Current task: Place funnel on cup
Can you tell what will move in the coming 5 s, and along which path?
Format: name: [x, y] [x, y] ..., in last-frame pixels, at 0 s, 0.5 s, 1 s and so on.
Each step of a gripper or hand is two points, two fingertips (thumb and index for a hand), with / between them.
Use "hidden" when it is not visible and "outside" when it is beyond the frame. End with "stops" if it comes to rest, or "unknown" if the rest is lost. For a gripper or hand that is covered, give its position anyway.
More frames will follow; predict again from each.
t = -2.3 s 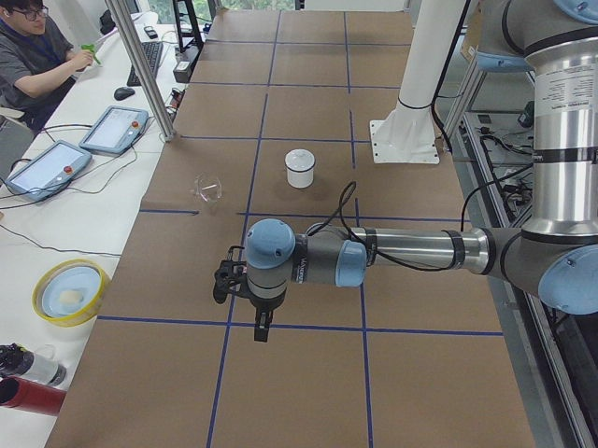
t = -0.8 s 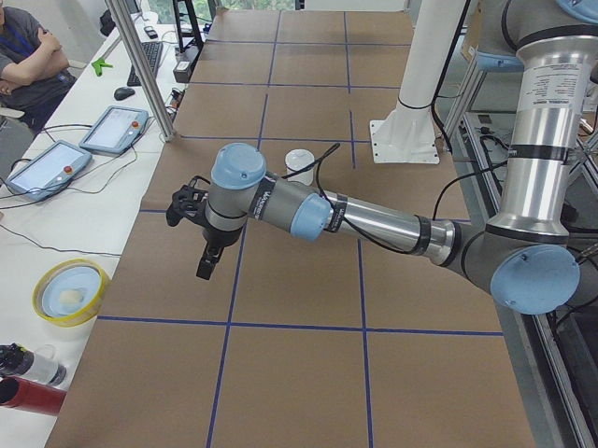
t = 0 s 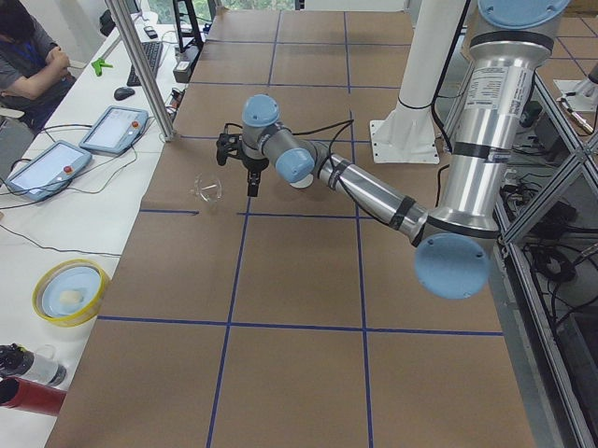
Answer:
white round lid: hidden hidden hidden [300, 159] [300, 159] [300, 159] [300, 159] [300, 157] [299, 150] [305, 159] [317, 180]
robot's left gripper: [251, 198]/[255, 173] [273, 166]/[272, 146] [291, 160]/[288, 143] [300, 161]/[296, 144] [301, 161]/[298, 145] [304, 161]/[300, 144] [303, 162]/[300, 146] [302, 158]/[300, 151] [300, 153]/[299, 146] [312, 148]/[311, 141] [322, 175]/[321, 168]

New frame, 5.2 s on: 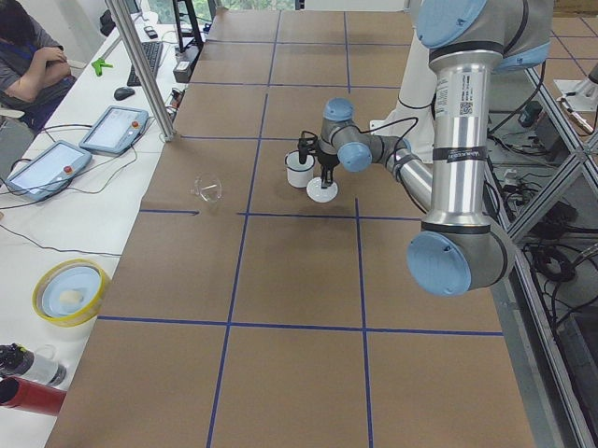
white round lid: [322, 189] [324, 195] [325, 201] stops
robot's left gripper: [324, 189]/[324, 181] [329, 201]/[329, 194] [329, 203]/[328, 196] [328, 204]/[328, 197] [314, 198]/[312, 178] [277, 181]/[267, 159] [241, 168]/[224, 148] [223, 182]/[207, 163] [215, 188]/[199, 170] [207, 187]/[195, 172] [194, 177]/[193, 176]

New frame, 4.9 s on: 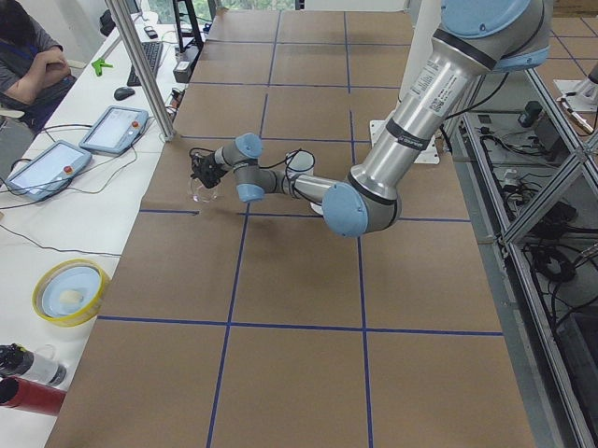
clear glass funnel: [204, 189] [203, 160] [215, 136] [259, 121] [290, 118] [296, 135] [302, 151] [301, 154] stops
person's left-side hand: [58, 51]/[66, 61] [58, 51]/[66, 60] [58, 51]/[66, 59] [57, 50]/[65, 58] [52, 58]/[57, 66] [37, 83]/[36, 91] [23, 106]/[16, 114] [22, 107]/[14, 115] stops
person's right-side hand: outside outside outside outside outside outside [13, 52]/[6, 43] [15, 70]/[6, 66] [16, 88]/[6, 89] [18, 106]/[7, 112] [18, 106]/[7, 112]
robot's left gripper: [195, 178]/[194, 177] [186, 153]/[185, 152] [203, 114]/[202, 113] [246, 92]/[245, 91] [290, 115]/[290, 114] [299, 134]/[298, 133] [296, 144]/[295, 144] [295, 149]/[295, 148] [297, 153]/[297, 152] [299, 153]/[295, 149] [295, 147]/[285, 132]

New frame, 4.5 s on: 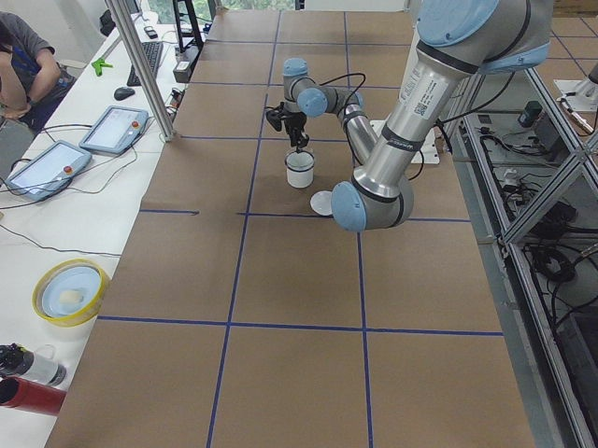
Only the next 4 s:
robot's left gripper: [300, 153]/[295, 149] [295, 147]/[285, 132] [262, 161]/[261, 142] [232, 220]/[242, 197] [246, 317]/[256, 284] [275, 338]/[280, 302] [279, 342]/[284, 306] [275, 338]/[281, 302] [273, 335]/[279, 299]

